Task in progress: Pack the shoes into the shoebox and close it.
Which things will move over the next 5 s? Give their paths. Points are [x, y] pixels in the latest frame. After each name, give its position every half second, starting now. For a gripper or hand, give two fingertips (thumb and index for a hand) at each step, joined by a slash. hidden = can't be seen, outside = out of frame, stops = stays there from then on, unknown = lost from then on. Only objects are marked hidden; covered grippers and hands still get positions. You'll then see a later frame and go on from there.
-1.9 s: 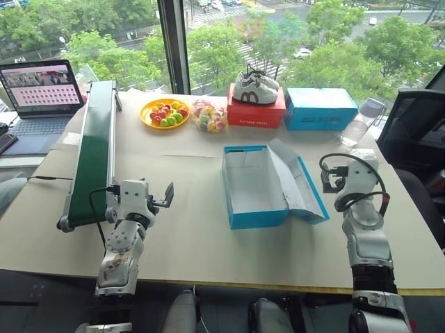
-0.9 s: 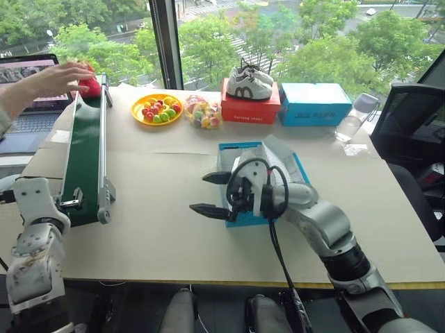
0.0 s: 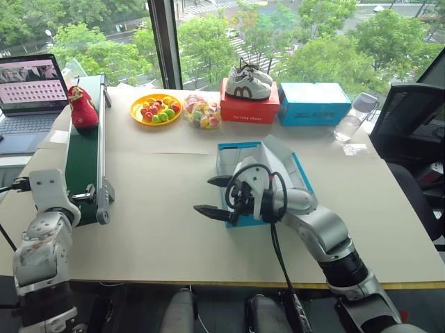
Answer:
red shoe: [83, 109] [79, 131] [78, 157] [76, 175] [81, 173] [142, 153] [202, 132] [228, 123] [248, 117] [264, 128] [257, 149]
left gripper: [51, 182]/[91, 185] [50, 172]/[90, 175] [52, 170]/[91, 173] [65, 179]/[90, 182] [69, 180]/[85, 182] [131, 160]/[143, 162] [193, 139]/[201, 141] [208, 143]/[217, 146] [209, 156]/[221, 161] [206, 164]/[219, 170] [207, 165]/[220, 173]
right gripper: [193, 207]/[207, 181] [195, 205]/[209, 179] [195, 205]/[209, 180] [196, 204]/[211, 180] [199, 201]/[214, 177] [204, 163]/[217, 149] [209, 125]/[219, 120] [223, 123]/[232, 119] [245, 118]/[254, 114] [262, 127]/[269, 123] [255, 146]/[263, 140]

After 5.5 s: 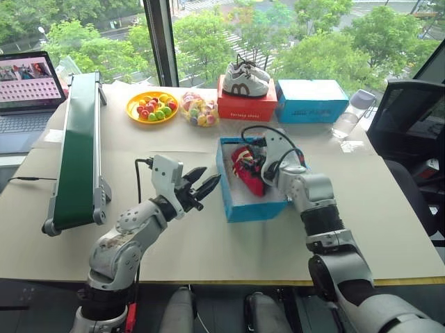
red shoe: hidden hidden [12, 79] [77, 75] [81, 91] [79, 108] [77, 128] [81, 137] [87, 143] [172, 122] [204, 119]
left gripper: [207, 167]/[221, 175] [104, 168]/[135, 172] [55, 172]/[93, 175] [56, 174]/[95, 177] [62, 175]/[101, 178] [63, 175]/[102, 179] [63, 174]/[102, 177] [70, 168]/[102, 170] [79, 161]/[102, 162] [168, 143]/[181, 145] [200, 142]/[211, 145]
right gripper: [248, 164]/[257, 157] [215, 185]/[228, 165] [198, 203]/[212, 175] [198, 201]/[213, 174] [200, 202]/[214, 176] [200, 201]/[214, 175] [200, 200]/[215, 174] [201, 193]/[218, 169] [203, 184]/[222, 162] [211, 139]/[224, 135] [217, 124]/[227, 137]
human hand on the left: outside outside [21, 88]/[24, 75] [84, 76]/[87, 67] outside outside outside outside outside outside outside

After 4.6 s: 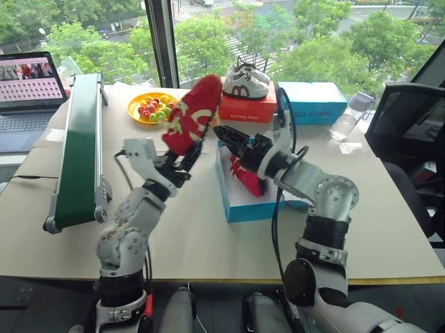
red shoe: [193, 117] [207, 119] [221, 129] [226, 131] [259, 133] [244, 174] [238, 184] stops
left gripper: [190, 139]/[201, 142] [202, 143]/[213, 146] [216, 151]/[227, 154] [213, 153]/[232, 159] [193, 172]/[217, 185] [198, 173]/[222, 186] [200, 176]/[225, 188] [202, 176]/[225, 189] [196, 175]/[219, 191] [186, 178]/[207, 196] [180, 185]/[198, 207]
right gripper: [213, 128]/[224, 129] [218, 123]/[228, 139] [220, 114]/[229, 119] [226, 127]/[234, 125] [259, 128]/[266, 124] [241, 172]/[244, 159] [233, 176]/[234, 158] [249, 175]/[256, 168] [279, 206]/[285, 203] [293, 219]/[297, 216] [299, 196]/[304, 194]

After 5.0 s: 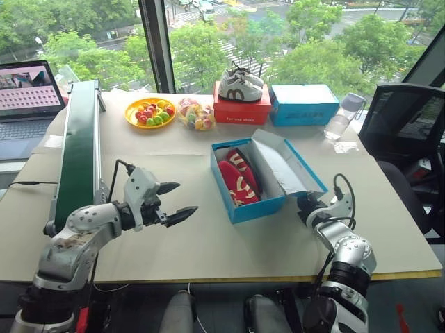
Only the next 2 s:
blue shoebox with hinged lid: [263, 176] [256, 166] [247, 176] stops
left gripper: [180, 185]/[198, 207] [178, 185]/[196, 206] [177, 185]/[196, 206] [173, 181]/[194, 200] [165, 177]/[189, 192]
right gripper: [299, 196]/[304, 194] [301, 147]/[306, 144] [253, 143]/[258, 141] [228, 166]/[229, 157] [228, 166]/[229, 156]

